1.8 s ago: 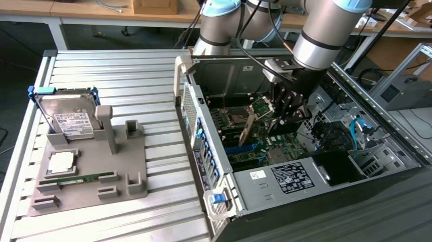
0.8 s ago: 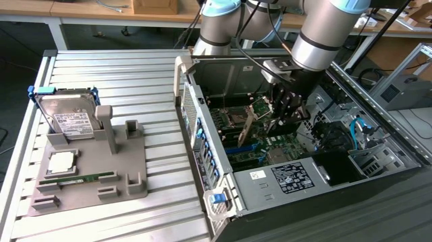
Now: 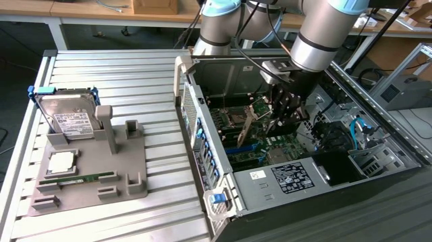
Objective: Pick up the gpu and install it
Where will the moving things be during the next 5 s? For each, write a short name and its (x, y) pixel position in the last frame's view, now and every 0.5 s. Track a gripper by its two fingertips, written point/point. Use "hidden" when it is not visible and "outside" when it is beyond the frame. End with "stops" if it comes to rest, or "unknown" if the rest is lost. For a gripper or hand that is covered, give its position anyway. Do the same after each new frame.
graphics card with metal bracket: (267, 126) (266, 126) (266, 126) (265, 126) (265, 127) (264, 127) (264, 128) (263, 128) (261, 129) stops
gripper: (272, 124)/(275, 129) (272, 124)/(275, 129) (271, 124)/(275, 129) (270, 125)/(274, 130) (270, 126)/(273, 131) (269, 126)/(273, 131) (269, 126)/(272, 131) (268, 127)/(271, 132) (266, 128)/(269, 133) stops

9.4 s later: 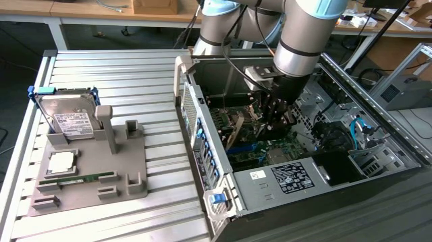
gripper: (264, 127)/(267, 132) (265, 123)/(268, 128) (266, 120)/(269, 125) (267, 120)/(271, 125) (272, 119)/(276, 124) (272, 119)/(275, 124) (269, 121)/(272, 126) (267, 123)/(270, 128) (266, 124)/(269, 130) (265, 125)/(268, 131) (260, 126)/(263, 132)

